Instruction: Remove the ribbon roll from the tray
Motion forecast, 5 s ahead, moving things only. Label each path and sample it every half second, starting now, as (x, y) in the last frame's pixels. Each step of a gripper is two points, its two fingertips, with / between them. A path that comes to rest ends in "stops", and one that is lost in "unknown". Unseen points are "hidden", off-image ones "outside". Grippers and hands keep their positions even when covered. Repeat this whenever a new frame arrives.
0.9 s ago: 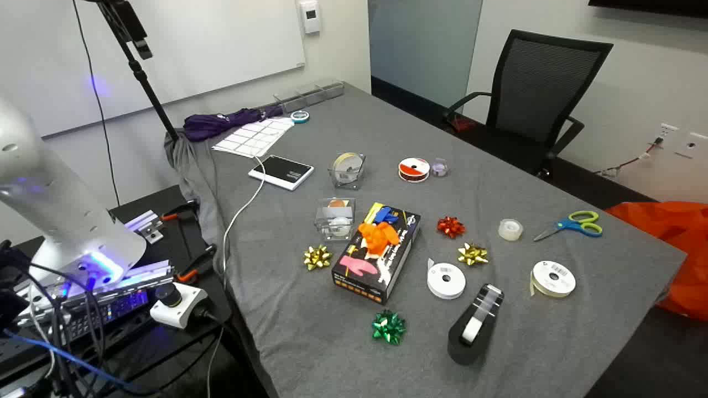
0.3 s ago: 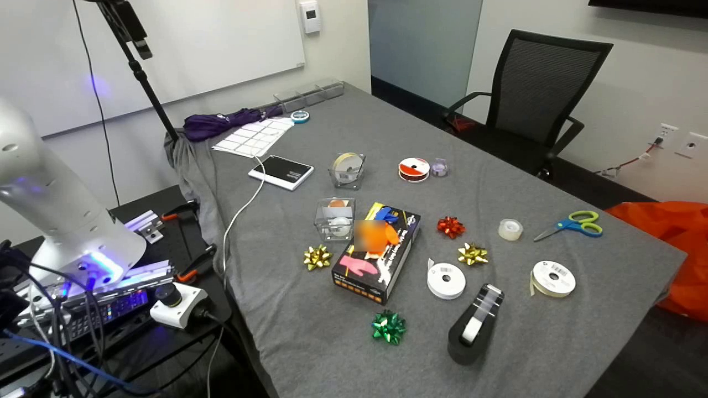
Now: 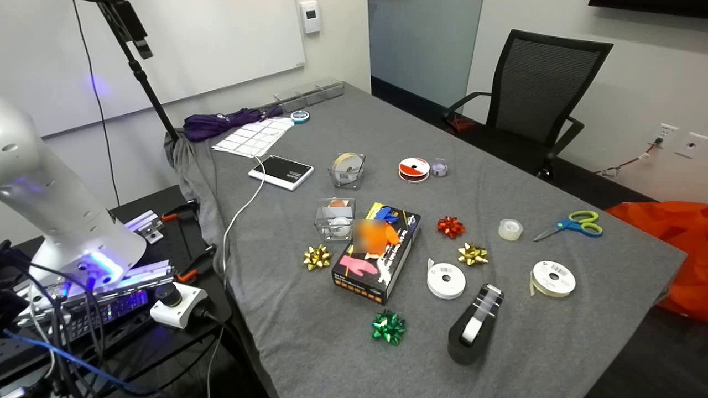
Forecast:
gripper: (149, 54)/(132, 39) (169, 50)/(152, 36) (217, 58)/(200, 49) (258, 63)/(236, 55) (286, 70)/(263, 63) (306, 79)/(283, 72) (306, 79)/(284, 72) (316, 89)/(300, 76) (331, 103)/(320, 89) (346, 119)/(336, 107) (355, 136)/(345, 125)

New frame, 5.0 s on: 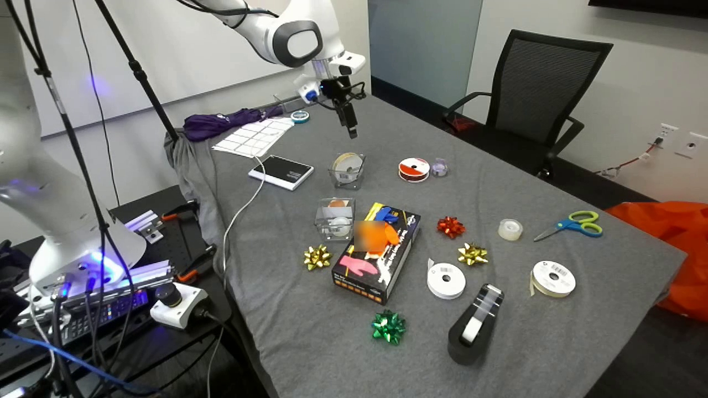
cream ribbon roll: (348, 168) (348, 168) (348, 168) (348, 168) (348, 167) (348, 166) (347, 165) (340, 144) (329, 137) (316, 147) (304, 173)
gripper: (355, 136)/(345, 125) (356, 147)/(347, 136) (357, 156)/(346, 145) (355, 159)/(344, 148) (351, 161)/(342, 151) (350, 159)/(347, 155) (351, 156)/(349, 153) (347, 138)/(345, 135) (329, 124)/(326, 121) (322, 136)/(319, 134) (309, 166)/(304, 163)

